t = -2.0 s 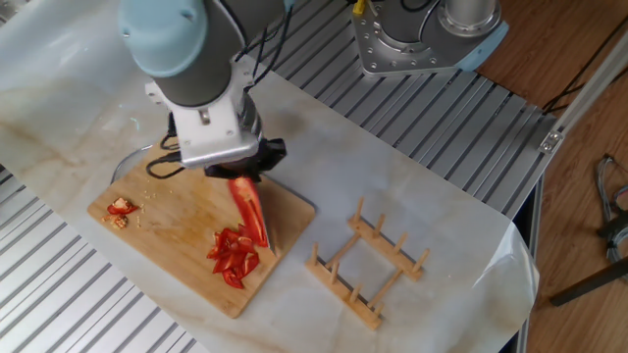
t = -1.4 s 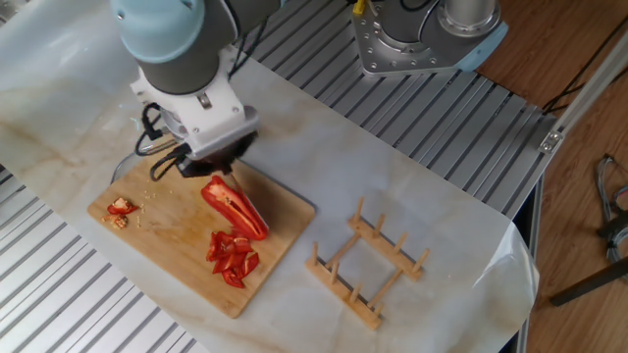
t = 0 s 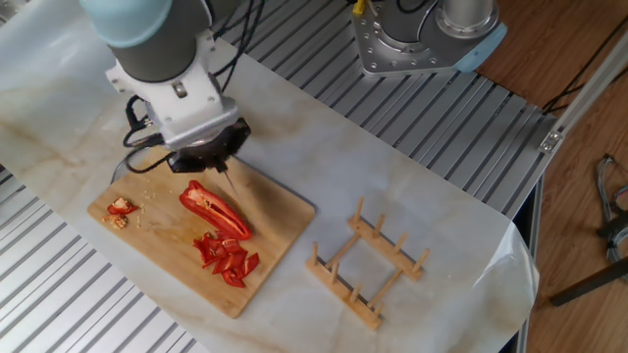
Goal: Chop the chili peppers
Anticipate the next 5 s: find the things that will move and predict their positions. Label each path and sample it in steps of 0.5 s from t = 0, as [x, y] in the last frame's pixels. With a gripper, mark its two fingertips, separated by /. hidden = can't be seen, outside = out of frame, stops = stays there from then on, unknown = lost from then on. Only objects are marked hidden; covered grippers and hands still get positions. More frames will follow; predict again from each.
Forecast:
steel kitchen knife: [224, 172] [227, 180] [226, 181] [224, 177] [225, 175] [233, 180] [233, 179] [226, 175] [214, 168] [202, 164] [189, 159]
large red pepper half: [215, 210] [215, 210] [214, 209] [213, 209] [212, 208] [211, 209] [210, 210] [202, 207] [194, 204] [191, 202] [186, 198]
gripper: [222, 165]/[221, 165] [227, 177]/[227, 178] [230, 175]/[229, 175] [227, 170]/[226, 170] [225, 168]/[224, 168] [235, 172]/[234, 173] [234, 170]/[233, 171] [223, 166]/[222, 166] [210, 161]/[209, 161] [198, 157]/[197, 157] [187, 152]/[186, 152]

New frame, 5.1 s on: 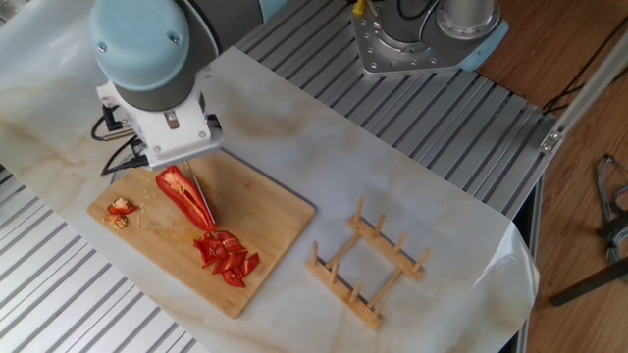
steel kitchen knife: [186, 158] [177, 155] [171, 159] [180, 157] [187, 157] [182, 155] [177, 157] [181, 163] [185, 172] [184, 190] [185, 209]
large red pepper half: [185, 197] [185, 197] [185, 197] [185, 197] [185, 197] [185, 197] [177, 199] stops
gripper: [185, 151]/[184, 151] [175, 150]/[175, 150] [169, 153]/[169, 154] [179, 151]/[178, 152] [190, 151]/[189, 151] [184, 148]/[183, 149] [177, 151]/[176, 151] [186, 156]/[185, 156] [187, 168]/[186, 168] [186, 187]/[185, 187] [188, 206]/[187, 206]

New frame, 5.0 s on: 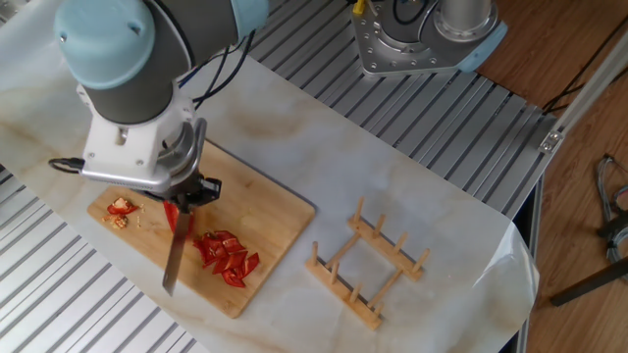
steel kitchen knife: [185, 209] [190, 215] [191, 218] [192, 221] [197, 224] [204, 222] [211, 219] [217, 215] [224, 210] stops
chopped red pepper pieces: [227, 257] [227, 257] [227, 257] [227, 257] [228, 256] [231, 256] [236, 255] [240, 254] [245, 254] stops
gripper: [188, 206]/[187, 206] [193, 212]/[193, 212] [195, 216]/[194, 216] [193, 221]/[192, 221] [201, 222]/[200, 222] [206, 220]/[205, 220] [215, 217]/[214, 217] [223, 213]/[222, 213] [230, 207]/[229, 207] [230, 201]/[230, 201] [220, 203]/[219, 203]

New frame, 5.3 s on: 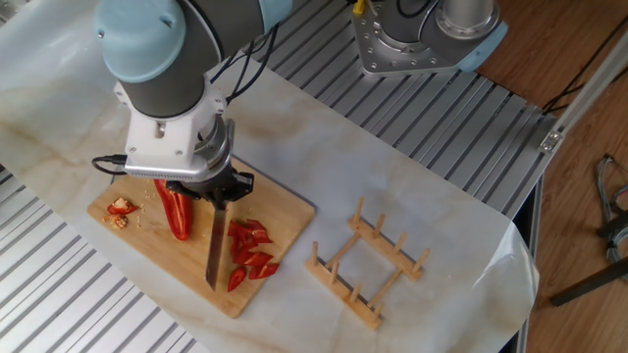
steel kitchen knife: [221, 206] [227, 204] [234, 201] [237, 201] [237, 202] [237, 203] [239, 204] [245, 204] [249, 208] [252, 213] [266, 224]
gripper: [223, 203]/[222, 203] [230, 202]/[229, 202] [238, 198]/[237, 198] [231, 199]/[230, 199] [229, 202]/[229, 202] [237, 203]/[236, 203] [244, 203]/[243, 203] [249, 203]/[248, 203] [242, 204]/[241, 203] [253, 210]/[252, 210] [271, 223]/[270, 223]

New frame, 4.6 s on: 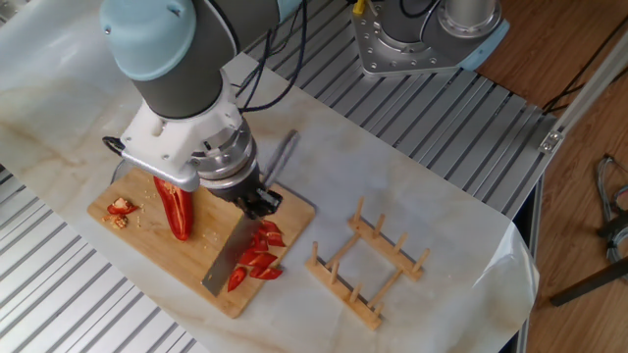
steel kitchen knife: [253, 214] [268, 226] [281, 241] [284, 250] [283, 253] [278, 249] [271, 244] [268, 240] [262, 236] [255, 229] [240, 220]
gripper: [255, 212]/[255, 211] [272, 225]/[271, 224] [286, 242]/[286, 241] [289, 251]/[289, 251] [285, 254]/[284, 254] [279, 248]/[278, 247] [273, 243]/[272, 243] [270, 241]/[269, 241] [265, 236]/[264, 236] [264, 233]/[263, 232] [246, 221]/[245, 221]

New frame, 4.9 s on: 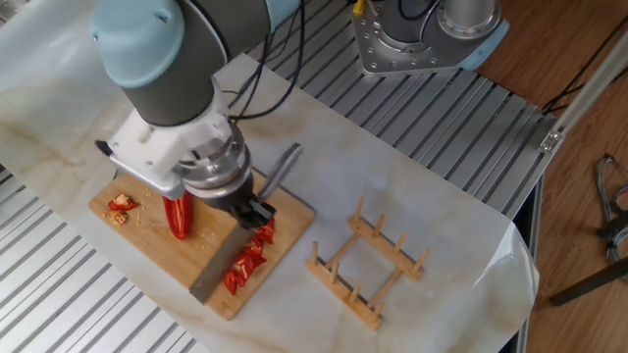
steel kitchen knife: [248, 224] [209, 205] [175, 188] [168, 177] [157, 160] [150, 159] [147, 159] [156, 166] [165, 173] [174, 180] [181, 187]
large red pepper half: [175, 198] [175, 198] [175, 198] [175, 198] [175, 198] [175, 198] [176, 198] [182, 200] [188, 201] [195, 202] [201, 203]
gripper: [251, 224]/[250, 224] [211, 204]/[210, 204] [177, 187]/[176, 186] [172, 173]/[172, 173] [160, 157]/[159, 157] [154, 156]/[153, 156] [148, 158]/[147, 158] [155, 167]/[155, 167] [166, 171]/[165, 171] [177, 177]/[177, 177] [186, 184]/[185, 185]

